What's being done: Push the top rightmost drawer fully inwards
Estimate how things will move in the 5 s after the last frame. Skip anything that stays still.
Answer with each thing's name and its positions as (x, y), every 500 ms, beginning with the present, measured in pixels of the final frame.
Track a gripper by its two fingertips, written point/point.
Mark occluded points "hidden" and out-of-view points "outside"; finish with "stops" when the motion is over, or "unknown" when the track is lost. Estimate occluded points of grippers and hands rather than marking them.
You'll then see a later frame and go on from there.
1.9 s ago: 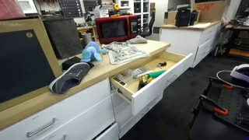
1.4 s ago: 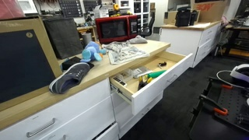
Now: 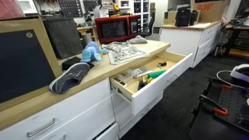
gripper: outside outside outside (156, 8)/(144, 2) (155, 33)/(141, 33) (166, 47)/(153, 50) (176, 55)/(163, 59) (176, 55)/(163, 59) (179, 59)/(165, 63) (181, 62)/(167, 64) (184, 68)/(171, 73)

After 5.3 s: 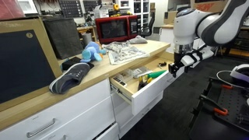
white wooden drawer with metal handle: (152, 78) (152, 78) (152, 78) (150, 77) (146, 76) (141, 74) (137, 72) (135, 71) stops
gripper: (185, 72)/(174, 76) (181, 74)/(177, 76) (175, 77)/(175, 77) (167, 79)/(167, 79) (158, 78)/(158, 78) (150, 75)/(150, 75) (142, 73)/(142, 73) (137, 72)/(137, 72) (142, 74)/(137, 76) (163, 70)/(152, 73) (172, 64)/(160, 67)

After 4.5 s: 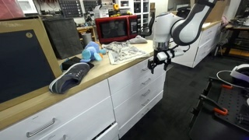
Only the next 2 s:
gripper: (164, 70)/(153, 73) (172, 63)/(160, 66) (173, 48)/(161, 50) (182, 33)/(170, 35) (191, 28)/(178, 30)

